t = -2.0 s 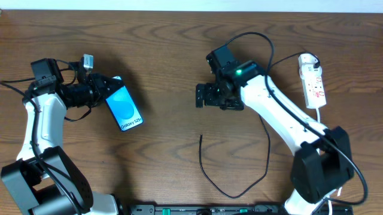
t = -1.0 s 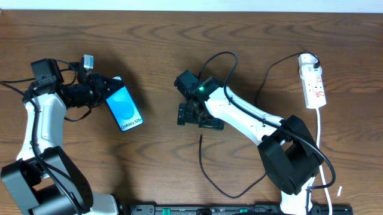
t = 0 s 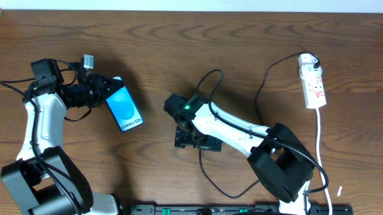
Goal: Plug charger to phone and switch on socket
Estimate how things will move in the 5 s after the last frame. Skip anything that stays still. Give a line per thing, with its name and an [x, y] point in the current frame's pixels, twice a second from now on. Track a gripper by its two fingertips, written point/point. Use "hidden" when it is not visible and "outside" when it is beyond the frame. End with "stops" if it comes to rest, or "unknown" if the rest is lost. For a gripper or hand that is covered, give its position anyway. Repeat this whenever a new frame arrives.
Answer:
robot's right gripper: [186, 145]/[214, 149] [183, 143]/[211, 147] [183, 144]/[210, 148] [183, 143]/[208, 146] [184, 141]/[208, 146] [183, 141]/[206, 144] [184, 142]/[206, 144] [189, 145]/[211, 148] [198, 146]/[204, 147] [201, 146]/[201, 146] [200, 142]/[200, 142]

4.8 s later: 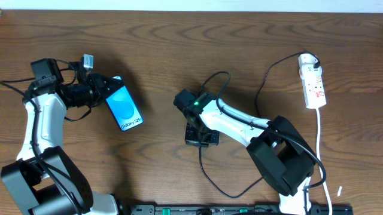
blue-screen Galaxy smartphone: [123, 104] [123, 98] [123, 92] [121, 84] [116, 70] [115, 66] [115, 66] [117, 65] [120, 63] [123, 62] [126, 63]
black charger cable: [264, 128] [259, 134] [254, 139] [248, 138] [245, 135] [242, 133] stops
robot's left gripper: [122, 84]/[122, 83] [122, 83]/[122, 83] [124, 74]/[124, 73] [121, 60]/[121, 60] [114, 45]/[114, 45] [113, 41]/[113, 41] [113, 41]/[113, 41] [114, 41]/[114, 41] [121, 39]/[121, 39] [119, 39]/[119, 38] [130, 39]/[130, 39]
robot's right gripper: [201, 145]/[201, 145] [187, 135]/[187, 135] [160, 129]/[160, 129] [152, 124]/[152, 124] [147, 122]/[147, 122] [145, 115]/[145, 115] [152, 110]/[152, 110] [150, 111]/[150, 111] [148, 108]/[148, 108] stops

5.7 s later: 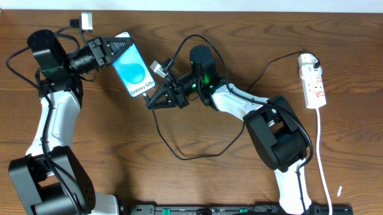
robot's right gripper: [149, 106]/[149, 106] [148, 107]/[148, 107] [149, 107]/[149, 107] [149, 107]/[149, 107] [148, 106]/[148, 106] [148, 106]/[148, 106] [149, 105]/[149, 105] [150, 102]/[150, 102] [150, 102]/[150, 102] [148, 98]/[148, 98] [147, 94]/[147, 94]

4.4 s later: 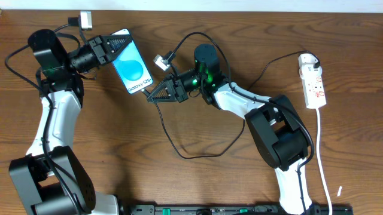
blue-screen Galaxy smartphone: [130, 61] [129, 59] [128, 57] [128, 56] [129, 55] [126, 56] [119, 57] [119, 58] [121, 59] [126, 60] [125, 59]
robot's left gripper: [130, 38]/[130, 37] [128, 35]/[128, 35] [127, 34]/[127, 34] [126, 32]/[126, 32] [129, 33]/[129, 33] [124, 33]/[125, 33] [115, 35]/[115, 35] [115, 35]/[115, 35] [116, 36]/[116, 35] [124, 36]/[125, 36] [121, 34]/[122, 34]
robot's right gripper: [148, 98]/[148, 98] [147, 95]/[147, 95] [146, 93]/[146, 93] [143, 92]/[143, 92] [140, 89]/[140, 89] [140, 88]/[140, 88] [143, 85]/[143, 85] [141, 94]/[141, 94] [142, 95]/[142, 95] stops

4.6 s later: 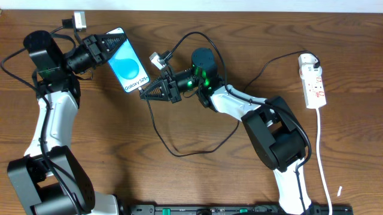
robot's left gripper: [124, 36]/[125, 36] [119, 34]/[119, 34] [117, 35]/[117, 35] [118, 36]/[118, 36] [124, 37]/[124, 36] [129, 38]/[130, 38] stops

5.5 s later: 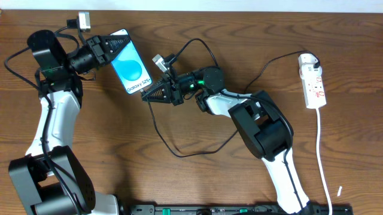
blue-screen Galaxy smartphone: [129, 62] [129, 60] [127, 60] [127, 59] [128, 60] [129, 61] [129, 62] [130, 63] [128, 63] [121, 63] [115, 63]
robot's left gripper: [128, 38]/[128, 38] [128, 37]/[128, 37] [126, 37]/[126, 36] [126, 36]/[126, 36] [127, 37]/[127, 37] [128, 39]/[128, 39] [129, 40]/[129, 40] [129, 40]/[130, 40] [123, 40]/[123, 40] [112, 39]/[112, 39] [108, 40]/[108, 40]

